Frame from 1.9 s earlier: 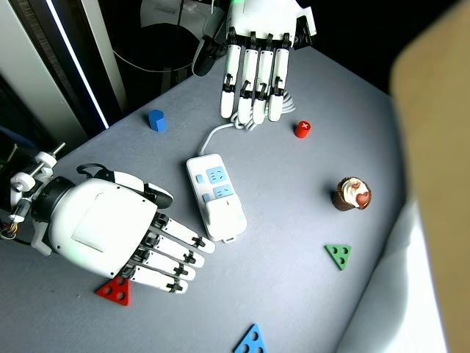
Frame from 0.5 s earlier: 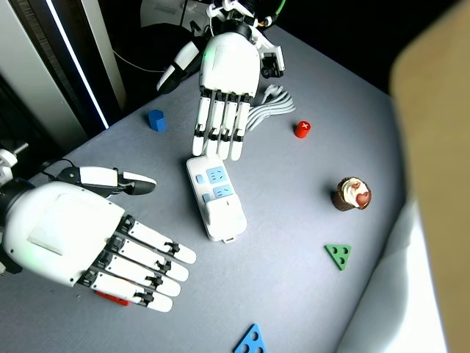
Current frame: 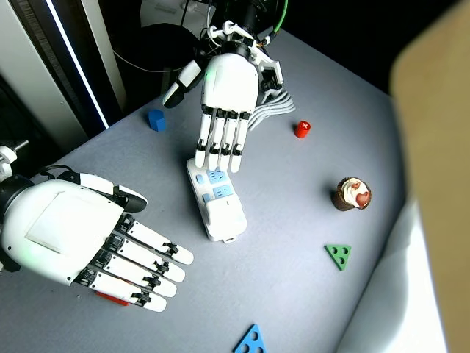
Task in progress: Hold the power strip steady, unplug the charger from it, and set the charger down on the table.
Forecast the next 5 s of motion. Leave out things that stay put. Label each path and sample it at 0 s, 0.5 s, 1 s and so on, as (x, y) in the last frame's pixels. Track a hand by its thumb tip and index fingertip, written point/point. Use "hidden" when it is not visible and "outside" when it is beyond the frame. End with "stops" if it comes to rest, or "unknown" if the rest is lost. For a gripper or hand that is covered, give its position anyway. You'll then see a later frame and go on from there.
left robot hand: (145, 204)/(192, 259) (145, 210)/(195, 250) (164, 206)/(209, 248) (184, 201)/(222, 246) (196, 198)/(233, 244) (209, 194)/(243, 241) (218, 191)/(252, 238) (223, 187)/(257, 232) (225, 190)/(260, 236) (225, 193)/(258, 240) (226, 193)/(257, 239)
right robot hand: (167, 105)/(199, 166) (167, 115)/(198, 174) stops

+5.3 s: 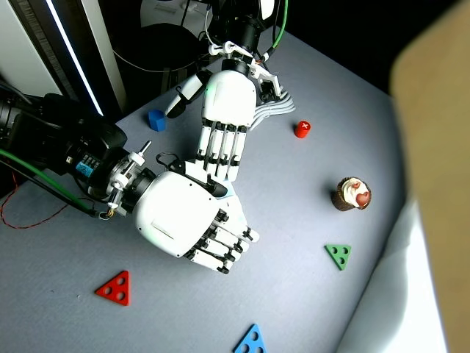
white charger: (222, 211) (226, 208) (229, 205) (232, 202) (227, 204) (222, 208) (223, 206) (227, 201) (231, 197) (214, 207) (171, 235)
white and blue power strip: (216, 198) (218, 198) (219, 198) (220, 197) (214, 200) (209, 203) stops
left robot hand: (226, 192)/(257, 238) (223, 192)/(252, 233) (219, 193)/(247, 228) (218, 192)/(244, 222) (213, 194)/(239, 224) (207, 198)/(233, 227) (209, 196)/(234, 225) (213, 192)/(238, 221) (217, 189)/(242, 217) (199, 198)/(220, 232) (155, 226)/(177, 259)
right robot hand: (168, 115)/(198, 176) (169, 116)/(199, 175) (170, 116)/(199, 175) (170, 117)/(199, 175) (165, 117)/(195, 175) (163, 118)/(191, 176) stops

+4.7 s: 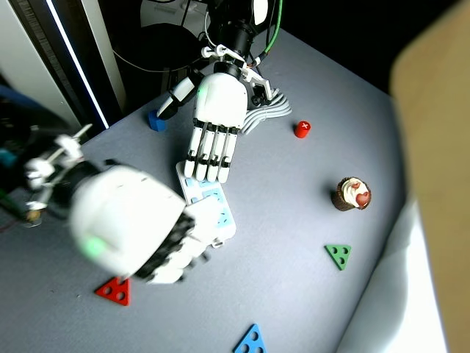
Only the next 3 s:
white charger: (203, 214) (151, 249) (150, 247) (167, 238) stops
left robot hand: (186, 205)/(203, 243) (134, 240)/(159, 270) (137, 236)/(163, 263) (145, 230)/(179, 268) (130, 217)/(171, 251) (115, 203)/(162, 234) (103, 193)/(156, 220)
right robot hand: (160, 118)/(188, 176) (160, 118)/(188, 176) (160, 118)/(188, 176) (160, 118)/(188, 176) (164, 116)/(196, 175) (168, 115)/(203, 175) (172, 113)/(209, 175)

